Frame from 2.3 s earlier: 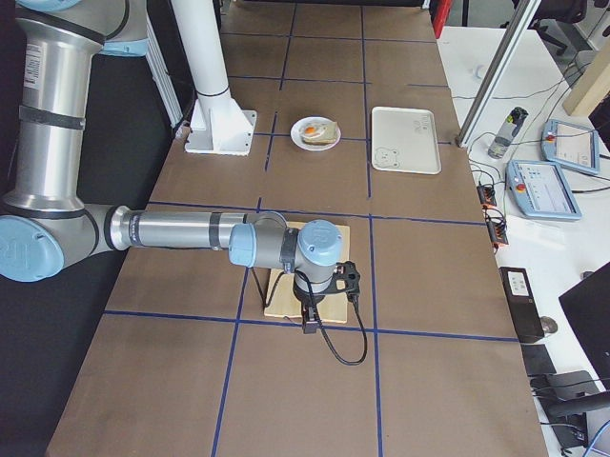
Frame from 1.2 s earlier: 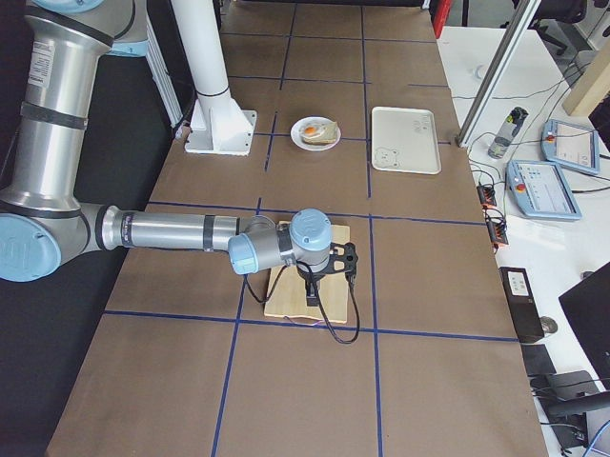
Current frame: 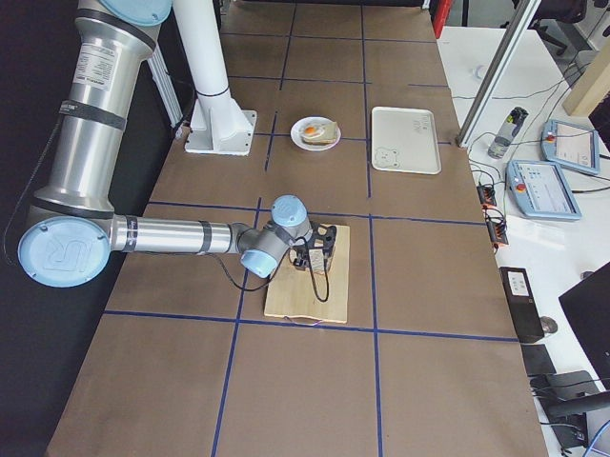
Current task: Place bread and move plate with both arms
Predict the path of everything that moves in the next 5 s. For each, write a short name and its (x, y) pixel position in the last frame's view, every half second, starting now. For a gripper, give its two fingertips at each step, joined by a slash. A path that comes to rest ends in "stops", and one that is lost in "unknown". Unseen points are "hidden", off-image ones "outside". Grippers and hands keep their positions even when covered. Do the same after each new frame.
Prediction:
loose bread slice: (319, 258) (319, 258) (320, 257) (320, 257) (320, 256) (320, 251) (319, 246) (328, 206) (334, 171) (330, 153) (325, 134)
robot's right gripper: (312, 244)/(307, 266) (309, 249)/(304, 268) (308, 251)/(303, 269) (307, 253)/(302, 269) (306, 256)/(302, 268) (304, 260)/(304, 261) (304, 250)/(304, 251) (311, 215)/(311, 216) (333, 167)/(333, 168) (336, 127)/(336, 128) (321, 122)/(320, 122)

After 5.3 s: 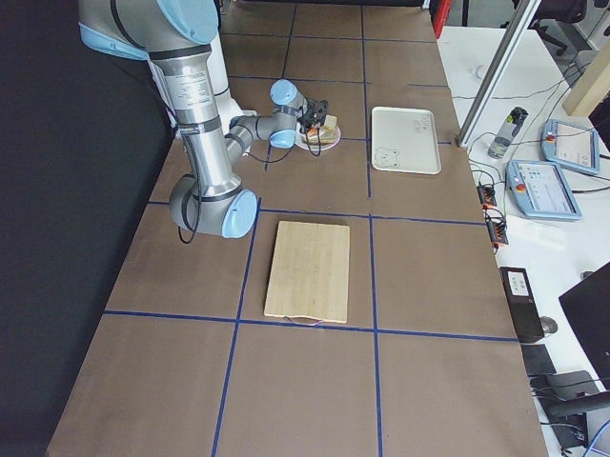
robot's left gripper: outside/(319, 4) outside/(319, 4) outside/(320, 4) outside/(320, 4) outside/(324, 3) outside/(334, 4) (341, 9)/(336, 15) (333, 43)/(332, 45) (322, 79)/(323, 79) (311, 103)/(312, 99) (313, 113)/(315, 108)
robot's right gripper: (315, 125)/(315, 125) (314, 129)/(314, 130) (318, 130)/(315, 142) (333, 134)/(330, 154) (347, 161)/(351, 180) (336, 207)/(347, 230) (299, 264)/(310, 294) (286, 281)/(295, 313) stops

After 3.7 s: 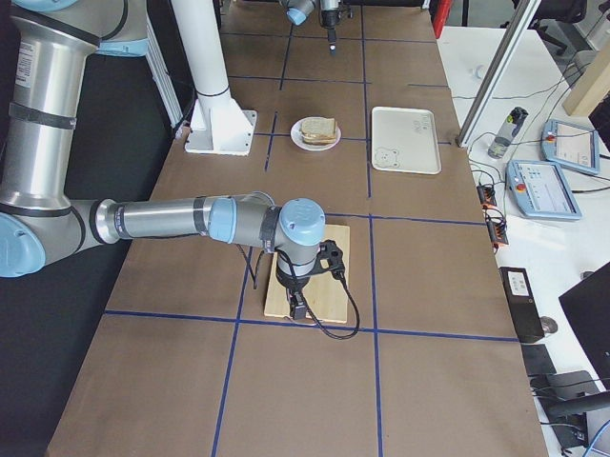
loose bread slice: (318, 127) (318, 127) (318, 127) (318, 127) (319, 128) (319, 129) (319, 130) (321, 130) (343, 124) (366, 118) (388, 116)
white plate with toast and egg: (315, 134) (315, 134) (315, 134) (315, 134) (315, 135) (315, 136) (315, 136) (318, 136) (341, 129) (364, 122) (387, 120)
robot's left gripper: (329, 60)/(329, 62) (315, 93)/(316, 91) (312, 109)/(314, 103) (312, 118)/(314, 113) (308, 125)/(310, 121) (308, 128)/(309, 125) (308, 128)/(308, 126) (307, 126)/(307, 126) (309, 121)/(309, 120) (333, 111)/(333, 111) (372, 112)/(372, 112)

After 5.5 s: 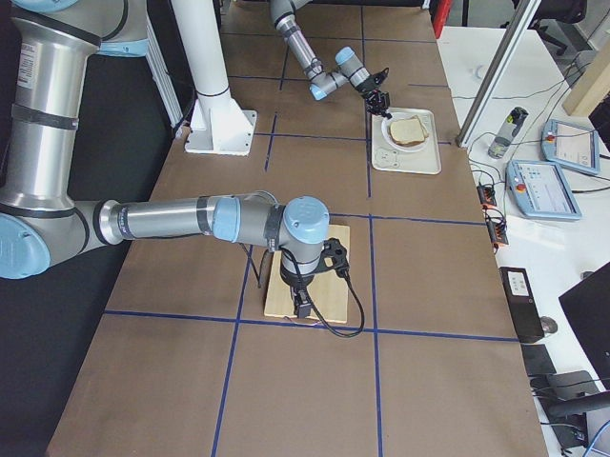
robot's left gripper: (385, 124)/(386, 123) (383, 123)/(393, 117) (369, 107)/(381, 104) (357, 79)/(364, 83) (350, 58)/(349, 68) (346, 28)/(340, 38) (325, 3)/(322, 12) (317, 1)/(315, 10) stops
robot's right gripper: (289, 280)/(299, 312) (290, 280)/(299, 312) (290, 280)/(299, 312) (290, 281)/(299, 313) (294, 286)/(303, 318) (297, 286)/(303, 319) stops

